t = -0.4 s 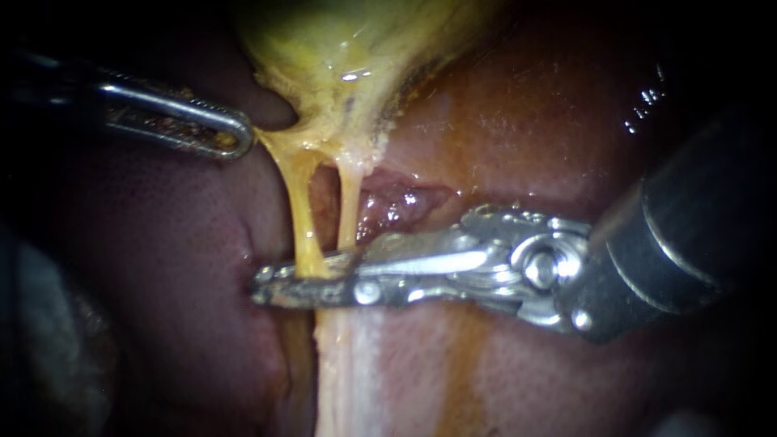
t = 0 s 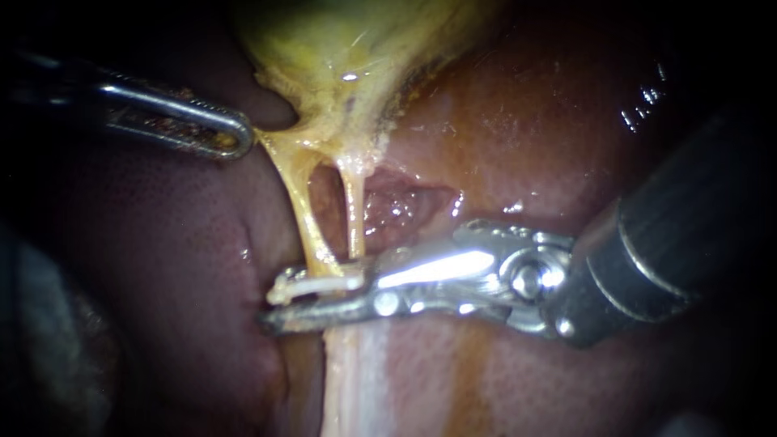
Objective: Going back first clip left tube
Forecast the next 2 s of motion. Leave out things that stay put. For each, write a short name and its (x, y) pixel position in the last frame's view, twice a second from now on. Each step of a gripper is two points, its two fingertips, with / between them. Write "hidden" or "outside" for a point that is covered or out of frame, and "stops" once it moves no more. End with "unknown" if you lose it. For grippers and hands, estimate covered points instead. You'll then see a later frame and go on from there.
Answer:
white surgical clip: (316, 286) (319, 269) (317, 272) (321, 277) (332, 292)
left gripper: (253, 134)/(249, 143) (253, 134)/(249, 143) (250, 134)/(246, 143) (260, 139)/(257, 149) (292, 158)/(287, 168)
right gripper: (263, 322)/(272, 278) (278, 291)/(297, 233) (392, 293)/(399, 215) (454, 286)/(457, 204) (484, 285)/(485, 202)

